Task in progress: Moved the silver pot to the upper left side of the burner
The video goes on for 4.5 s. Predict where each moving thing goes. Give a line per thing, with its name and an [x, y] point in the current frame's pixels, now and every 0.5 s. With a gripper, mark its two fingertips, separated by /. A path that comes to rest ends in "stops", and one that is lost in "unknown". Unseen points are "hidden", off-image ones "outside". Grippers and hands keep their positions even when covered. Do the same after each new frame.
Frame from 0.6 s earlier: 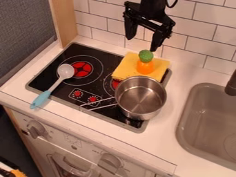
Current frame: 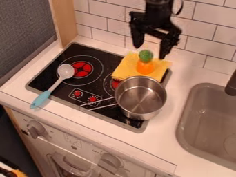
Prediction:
silver pot: [139, 98] [139, 98] [139, 98] [139, 98] [139, 98] [119, 76] [100, 53] [100, 52] [97, 52] [90, 53]
black robot gripper: [137, 47]/[162, 58] [143, 74]/[168, 87] [149, 101]/[174, 116] [153, 106]/[167, 116] [155, 109]/[162, 115] [134, 84]/[140, 87] [112, 58]/[118, 60] [111, 57]/[117, 58] [107, 57]/[113, 59] [96, 58]/[104, 63]

